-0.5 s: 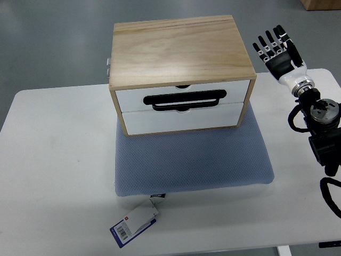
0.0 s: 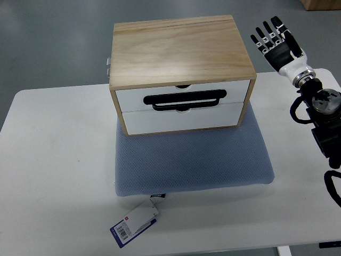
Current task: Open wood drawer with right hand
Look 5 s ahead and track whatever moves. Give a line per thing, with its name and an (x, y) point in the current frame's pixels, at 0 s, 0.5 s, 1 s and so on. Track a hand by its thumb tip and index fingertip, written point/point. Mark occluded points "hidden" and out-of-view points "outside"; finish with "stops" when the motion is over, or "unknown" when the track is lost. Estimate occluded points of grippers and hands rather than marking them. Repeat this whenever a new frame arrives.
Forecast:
white-fronted wooden drawer with black handle: (180, 74) (180, 74) (180, 74) (180, 74) (180, 74) (180, 74) (180, 74) (180, 80) (181, 88) (182, 91) (182, 93)
black and white five-fingered robot hand: (276, 18)/(272, 20) (242, 15)/(239, 10) (208, 12)/(205, 0) (195, 49)/(188, 34) (182, 87)/(171, 69) (169, 125)/(155, 103) (189, 129)/(174, 108) (200, 137)/(181, 116) (206, 144)/(183, 124) (209, 148)/(184, 128) (210, 149)/(184, 127)

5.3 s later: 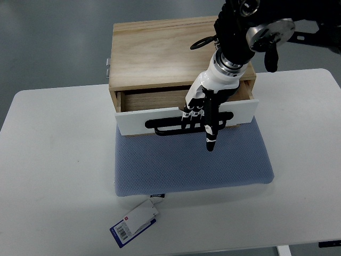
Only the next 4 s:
white-fronted wooden drawer with black handle: (182, 93) (182, 94) (182, 94) (182, 94) (183, 99) (183, 102) stops
black and white five-fingered robot hand: (210, 149)/(183, 127) (212, 150)/(186, 129) (214, 151)/(188, 130) (216, 151)/(190, 132) (216, 156)/(189, 135) (214, 155)/(186, 132) outside outside (301, 0)/(290, 0)

